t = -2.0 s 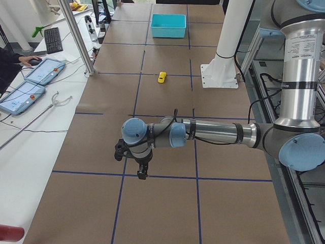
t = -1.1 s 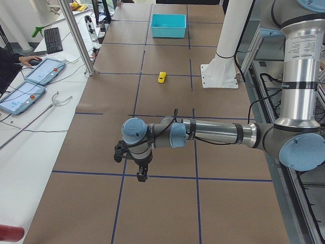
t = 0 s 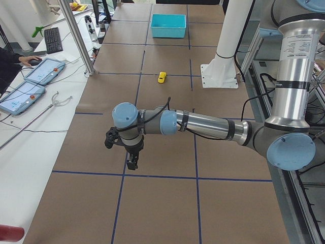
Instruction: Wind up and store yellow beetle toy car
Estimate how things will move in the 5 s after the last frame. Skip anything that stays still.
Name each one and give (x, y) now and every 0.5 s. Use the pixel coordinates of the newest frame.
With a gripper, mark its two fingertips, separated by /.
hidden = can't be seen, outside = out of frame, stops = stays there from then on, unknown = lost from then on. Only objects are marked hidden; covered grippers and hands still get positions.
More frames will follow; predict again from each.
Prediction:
robot's left gripper: (135, 166)/(141, 148) (128, 117)/(139, 105) (138, 88)/(153, 85) (152, 74)/(166, 76) (155, 70)/(167, 71) (155, 70)/(166, 71) (158, 71)/(169, 73) (157, 73)/(168, 74) (158, 74)/(169, 75) (159, 75)/(169, 77) (159, 76)/(164, 77)

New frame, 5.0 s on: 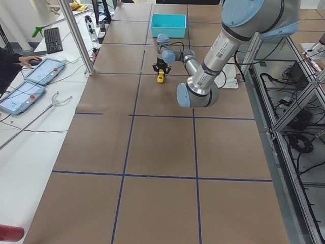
yellow beetle toy car: (160, 77) (158, 75) (158, 75) (158, 77) (159, 78) (158, 81) (158, 84) (157, 88) (157, 92) (158, 89) (161, 71)
robot's left gripper: (159, 76)/(164, 77) (156, 73)/(161, 75) (156, 73)/(161, 75) (156, 75)/(161, 76) (157, 76)/(162, 78) (156, 79)/(161, 80) (156, 82)/(161, 83) (155, 85)/(160, 86) (156, 90)/(161, 91) (153, 93)/(161, 95) (147, 93)/(159, 95)

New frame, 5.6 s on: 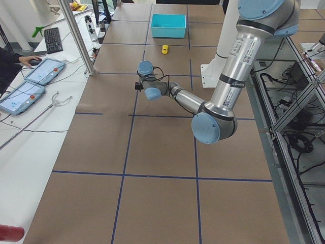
yellow beetle toy car: (165, 49) (166, 45) (167, 40) stops
robot's left gripper: (141, 91)/(153, 91) (136, 92)/(149, 90) (130, 98)/(143, 93) (124, 114)/(132, 104) (127, 136)/(130, 123) (135, 158)/(138, 141) (138, 182)/(143, 163) (140, 187)/(144, 168) (142, 179)/(146, 160) (144, 177)/(146, 158) (144, 180)/(146, 161)
robot's right gripper: (164, 4)/(163, 0) (164, 4)/(163, 0) (164, 4)/outside (163, 1)/outside (164, 1)/(161, 1) (168, 4)/(163, 4) (169, 7)/(160, 6) (168, 15)/(158, 12) (171, 28)/(161, 26) (170, 38)/(161, 37) (170, 41)/(161, 41)

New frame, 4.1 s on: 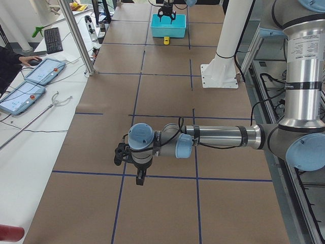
yellow beetle toy car: (167, 40) (167, 40) (167, 40) (167, 40) (167, 39) (167, 38) (168, 32) (168, 25) (168, 20) (168, 21) (168, 24)
robot's right gripper: (171, 29)/(162, 27) (170, 39)/(161, 38) (170, 41)/(161, 41) (171, 41)/(162, 40) (170, 42)/(164, 41) (169, 41)/(165, 41) (170, 33)/(165, 33) (170, 25)/(165, 25) (170, 21)/(165, 22) (170, 24)/(165, 24) (170, 27)/(165, 27)

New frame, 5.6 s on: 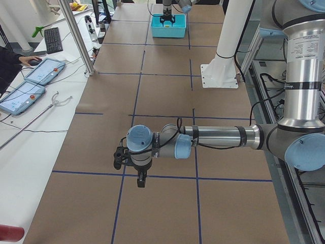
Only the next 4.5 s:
robot's left gripper: (143, 183)/(145, 164) (143, 183)/(145, 164) (141, 182)/(144, 163) (135, 175)/(139, 157) stops
robot's right gripper: (171, 28)/(164, 28) (171, 26)/(163, 26) (169, 17)/(161, 16) (169, 10)/(162, 8) (170, 6)/(165, 4) (168, 5)/(167, 2) (166, 4)/outside stops

